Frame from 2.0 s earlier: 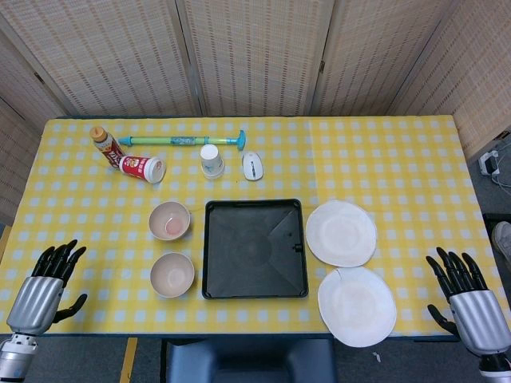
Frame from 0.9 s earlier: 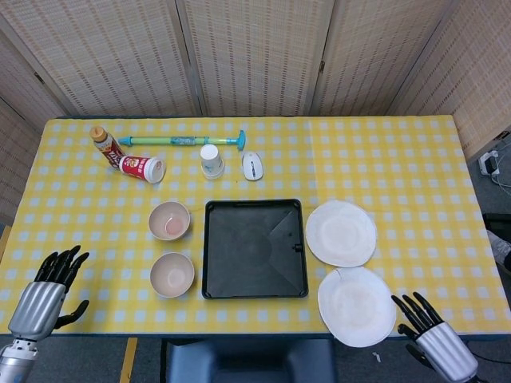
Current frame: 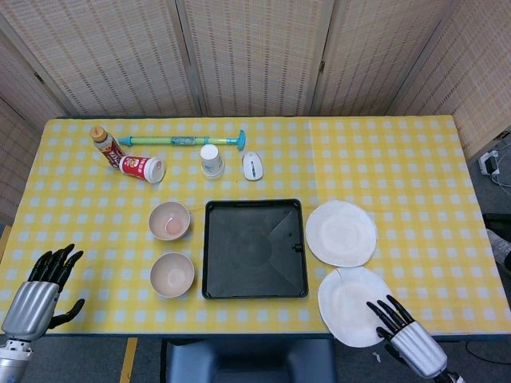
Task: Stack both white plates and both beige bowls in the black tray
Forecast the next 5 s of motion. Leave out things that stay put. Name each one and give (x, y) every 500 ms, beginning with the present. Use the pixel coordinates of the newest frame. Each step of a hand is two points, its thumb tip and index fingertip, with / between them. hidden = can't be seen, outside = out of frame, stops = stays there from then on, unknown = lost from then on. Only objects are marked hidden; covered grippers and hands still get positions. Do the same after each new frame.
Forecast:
white plate with a crack: (357, 306) (355, 306) (350, 303) (349, 306) (335, 285) (284, 258) (252, 251) (257, 253) stops
left robot hand: (83, 300)/(82, 251) (76, 297)/(72, 249) (73, 297)/(68, 249) (77, 298)/(74, 250) (72, 293)/(67, 245) (64, 288)/(58, 241) (61, 288)/(54, 241) (63, 287)/(56, 240) (64, 288)/(57, 241) (68, 290)/(64, 243) (74, 291)/(72, 245)
right robot hand: (386, 346)/(378, 333) (381, 340)/(374, 330) (374, 335)/(370, 327) (382, 342)/(378, 333) (366, 323)/(362, 314) (314, 286)/(306, 276) (273, 270)/(265, 263) (279, 272)/(259, 249) (294, 284)/(265, 248) (348, 287)/(330, 252) (370, 289)/(363, 266)

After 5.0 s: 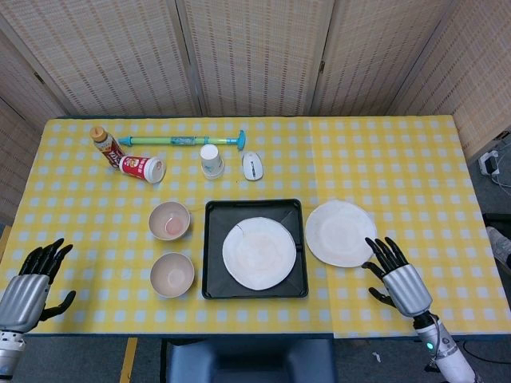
white plate: (341, 233) (341, 233) (341, 233) (339, 232) (337, 230) (336, 228) (309, 231) (265, 241) (256, 250) stops
left robot hand: (74, 291)/(72, 245) (75, 290)/(72, 243) (75, 289)/(72, 243) (77, 290)/(76, 244) (76, 290)/(74, 244) (76, 291)/(73, 245) (74, 290)/(71, 244) (67, 289)/(62, 242) (64, 287)/(59, 240) (68, 289)/(64, 242) (75, 293)/(74, 245)
right robot hand: (370, 289)/(363, 266) (365, 274)/(361, 257) (361, 269)/(357, 255) (356, 266)/(352, 252) (352, 261)/(350, 253) (354, 261)/(353, 254) (335, 266)/(331, 259) (293, 267)/(288, 261) (280, 273)/(273, 263) (286, 282)/(261, 247) (305, 289)/(284, 245)

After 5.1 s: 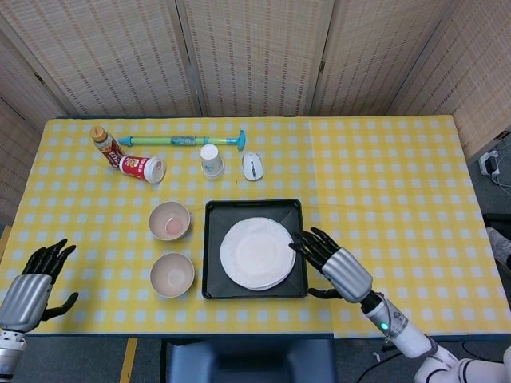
beige bowl: (172, 274) (172, 274) (172, 274) (172, 274) (172, 274) (172, 270) (176, 270) (219, 262) (249, 254) (256, 249) (259, 247)
left robot hand: (77, 294)/(76, 246) (102, 308)/(107, 267) (140, 311)/(144, 291) (161, 307)/(166, 295) (166, 300)/(171, 289) (170, 294)/(171, 291) (175, 294)/(176, 291) (207, 280)/(208, 278) (234, 270)/(235, 267) (242, 269)/(250, 253) (244, 271)/(263, 234)
right robot hand: (309, 290)/(289, 245) (370, 300)/(366, 256) (370, 305)/(366, 260) (370, 303)/(366, 258) (371, 300)/(367, 255) (371, 299)/(368, 252) (370, 300)/(366, 254) (377, 300)/(379, 254) (391, 297)/(400, 249) (399, 292)/(411, 243) (402, 289)/(414, 239)

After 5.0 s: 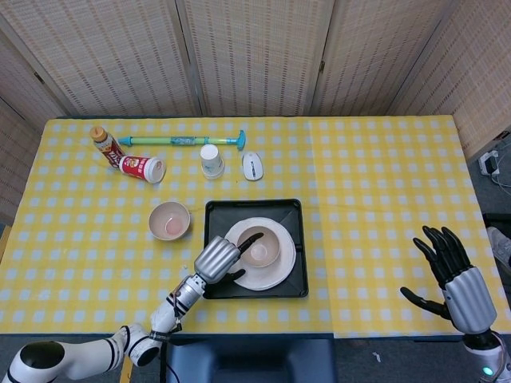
beige bowl with pink bottom: (169, 221) (169, 221) (169, 221) (169, 221) (185, 217) (203, 220) (236, 231) (255, 241) (258, 244) stops
left robot hand: (244, 271)/(263, 234) (221, 271)/(240, 238) (180, 246)/(188, 232) (174, 243)/(179, 235) (179, 237)/(180, 233) (191, 239)/(192, 236) (221, 250)/(223, 247) (240, 259)/(242, 257) (240, 263)/(247, 250) (236, 269)/(254, 228) (121, 266)/(130, 218)
right robot hand: (402, 289)/(414, 239) (395, 296)/(405, 247) (389, 298)/(394, 250) (389, 295)/(395, 247) (388, 295)/(392, 246) (386, 298)/(390, 249) (389, 300)/(395, 253) (394, 300)/(403, 253) (396, 298)/(405, 251) (396, 298)/(405, 250) (406, 294)/(414, 244)

